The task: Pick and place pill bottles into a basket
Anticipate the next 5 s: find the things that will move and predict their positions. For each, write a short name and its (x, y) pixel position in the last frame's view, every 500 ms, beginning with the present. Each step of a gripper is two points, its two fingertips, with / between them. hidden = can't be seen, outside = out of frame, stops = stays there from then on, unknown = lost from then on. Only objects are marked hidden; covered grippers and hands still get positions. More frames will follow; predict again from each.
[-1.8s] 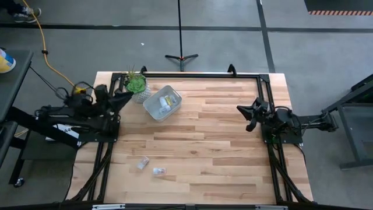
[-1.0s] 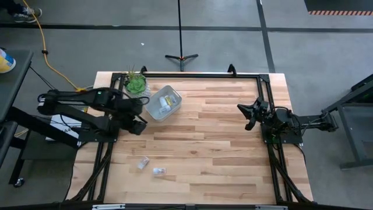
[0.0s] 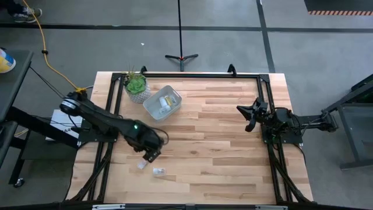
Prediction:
clear pill bottle with white cap: (143, 163) (143, 163) (143, 163) hidden hidden hidden hidden hidden hidden hidden (153, 107)
robot's left gripper: (138, 148)/(148, 157) (135, 159)/(145, 167) (138, 159)/(148, 167) (139, 159)/(147, 166) (141, 152)/(147, 157) (152, 122)/(157, 127) (154, 100)/(159, 105) (153, 101)/(157, 106) (153, 103)/(156, 109) (150, 102)/(156, 113) (164, 111)/(168, 121)

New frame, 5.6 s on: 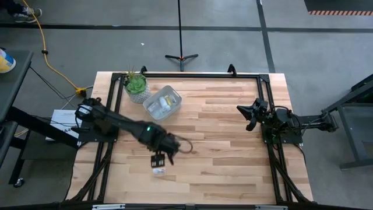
robot's left gripper: (159, 143)/(160, 156) (155, 162)/(157, 174) (158, 164)/(160, 176) (157, 163)/(159, 175) (158, 161)/(159, 173) (158, 160)/(159, 172) (157, 160)/(158, 166) (157, 138)/(157, 145) (163, 112)/(166, 118) (156, 107)/(160, 112) (154, 104)/(161, 112)

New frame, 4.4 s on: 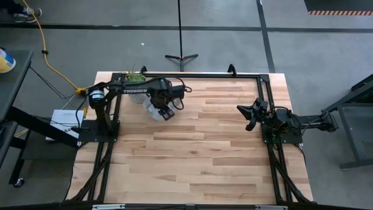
robot's left gripper: (157, 107)/(161, 112) (153, 106)/(160, 113) (197, 90)/(201, 97) (191, 96)/(191, 96) (151, 106)/(151, 107) (143, 113)/(143, 114) (145, 118)/(145, 119) (147, 116)/(147, 117) (147, 116)/(147, 119) (147, 119)/(147, 121) (147, 117)/(147, 124)
robot's right gripper: (237, 107)/(237, 107) (237, 107)/(237, 107) (237, 107)/(237, 106) (237, 107)/(237, 107) (240, 105)/(240, 105) (238, 109)/(238, 109) (235, 115)/(235, 115) (234, 118)/(234, 118) stops

